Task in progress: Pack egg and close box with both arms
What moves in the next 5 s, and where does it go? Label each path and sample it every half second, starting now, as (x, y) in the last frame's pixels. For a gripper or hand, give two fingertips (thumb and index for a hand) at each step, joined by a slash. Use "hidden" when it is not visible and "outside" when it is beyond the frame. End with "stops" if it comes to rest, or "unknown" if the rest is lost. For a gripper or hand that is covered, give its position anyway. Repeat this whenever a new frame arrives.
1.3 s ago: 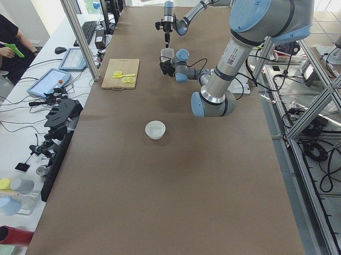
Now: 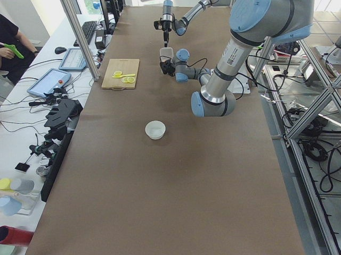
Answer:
robot's right gripper: (165, 48)/(165, 48) (165, 48)/(165, 48) (165, 49)/(165, 49) (165, 49)/(165, 50) (166, 51)/(166, 51) (166, 53)/(166, 53) (166, 53)/(166, 53) (166, 55)/(166, 55) (167, 55)/(167, 56) (167, 55)/(168, 58) (167, 56)/(168, 59)

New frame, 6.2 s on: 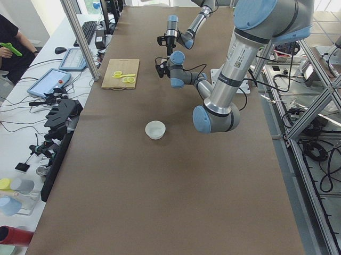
green-handled reacher tool: (10, 48) (10, 46) (11, 46) (14, 47) (17, 49) (17, 51) (12, 41) (7, 32) hidden hidden hidden
hand on the left: (10, 49)/(12, 53) (10, 48)/(13, 52) (11, 48)/(14, 51) (15, 49)/(18, 52) (19, 49)/(22, 53) (20, 51)/(23, 55) (17, 46)/(21, 49) (15, 41)/(20, 44) outside outside outside
hand on the right: outside outside outside outside (18, 36)/(15, 36) (3, 35)/(1, 39) (4, 28)/(3, 32) (6, 22)/(4, 25) outside outside outside
robot's left gripper: (165, 74)/(165, 74) (163, 74)/(163, 74) (147, 79)/(145, 77) (134, 88)/(128, 75) (120, 105)/(116, 90) (113, 132)/(114, 117) (131, 153)/(133, 137) (141, 171)/(143, 153) (145, 179)/(146, 160) (145, 181)/(145, 162) (145, 182)/(145, 162)
robot's right gripper: (168, 62)/(169, 65) (169, 61)/(170, 64) (177, 54)/(179, 59) (173, 39)/(176, 44) (157, 26)/(157, 28) (154, 22)/(152, 16) (163, 17)/(160, 11) (168, 10)/(167, 7) (171, 7)/(171, 4) stops

